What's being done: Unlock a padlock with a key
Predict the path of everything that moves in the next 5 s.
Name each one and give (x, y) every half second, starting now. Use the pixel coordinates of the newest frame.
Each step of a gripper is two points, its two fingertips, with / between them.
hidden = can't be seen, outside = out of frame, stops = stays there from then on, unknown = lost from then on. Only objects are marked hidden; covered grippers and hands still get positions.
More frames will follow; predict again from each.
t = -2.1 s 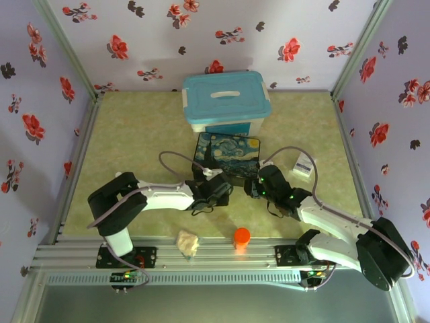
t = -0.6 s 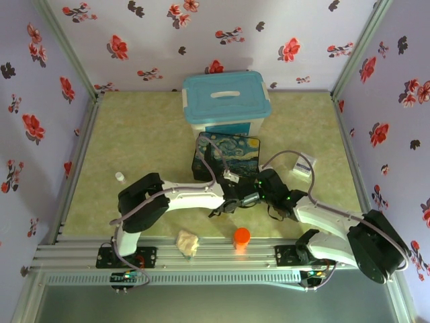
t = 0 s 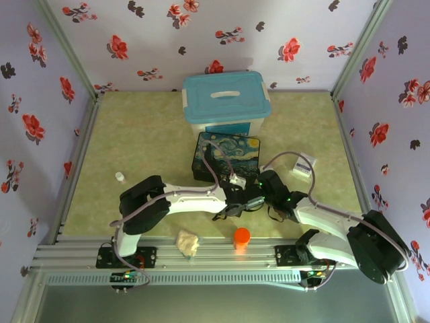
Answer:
brass padlock with long shackle: hidden (225, 192) (223, 192) (220, 192) (221, 192) (222, 191) (224, 189) (227, 187) (230, 183) (233, 180) (237, 178)
small metal key: hidden (222, 203) (222, 203) (218, 202) (220, 203) (220, 202) (221, 200) (223, 197) (224, 192) (225, 187) (228, 183)
Starry Night tin box: (226, 159) (226, 159) (226, 159) (226, 159) (225, 159) (227, 158) (229, 157) (231, 156) (233, 154) stops
robot's left gripper: (226, 199)/(231, 201) (201, 181)/(222, 181) (194, 187)/(213, 183) (191, 189)/(210, 185) (190, 189)/(209, 184) (183, 178)/(203, 173) (193, 155)/(211, 155) (197, 156)/(213, 155) (199, 156)/(214, 155) (202, 157)/(216, 156) (204, 156)/(217, 156)
robot's right gripper: (248, 188)/(256, 187) (239, 188)/(249, 186) (222, 193)/(231, 190) (217, 193)/(223, 191) (218, 194)/(222, 193) (222, 194)/(224, 193) (222, 191)/(223, 191) (227, 189)/(228, 189) (228, 184)/(229, 185) (232, 180)/(233, 181) (235, 178)/(236, 179)

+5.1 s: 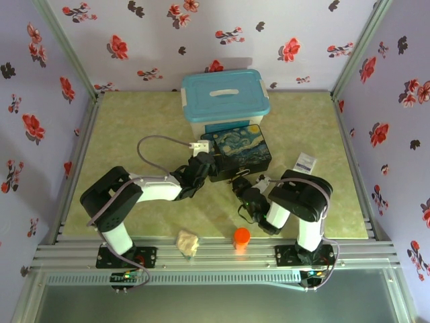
brass padlock with long shackle: (238, 177) (250, 171) (253, 177) (262, 193) (251, 200) (252, 205) (257, 204) stops
small metal key: (229, 182) (240, 175) (245, 184) (255, 201) (244, 205) (248, 213) (256, 213) stops
robot's left gripper: (204, 156)/(217, 156) (204, 156)/(217, 156) (204, 156)/(218, 156) (202, 154)/(219, 155) (196, 155)/(215, 157) (191, 157)/(212, 159) (189, 149)/(209, 150) (186, 143)/(209, 145) (127, 142)/(154, 139) (104, 158)/(129, 152) (112, 154)/(136, 149)
robot's right gripper: (236, 176)/(236, 177) (247, 172)/(247, 173) (252, 175)/(253, 176) (257, 192)/(259, 193) (245, 197)/(246, 197) (248, 205)/(250, 206) (255, 203)/(260, 205) (258, 193)/(273, 196) (277, 149)/(302, 153) (298, 155)/(321, 162) (293, 145)/(316, 151)

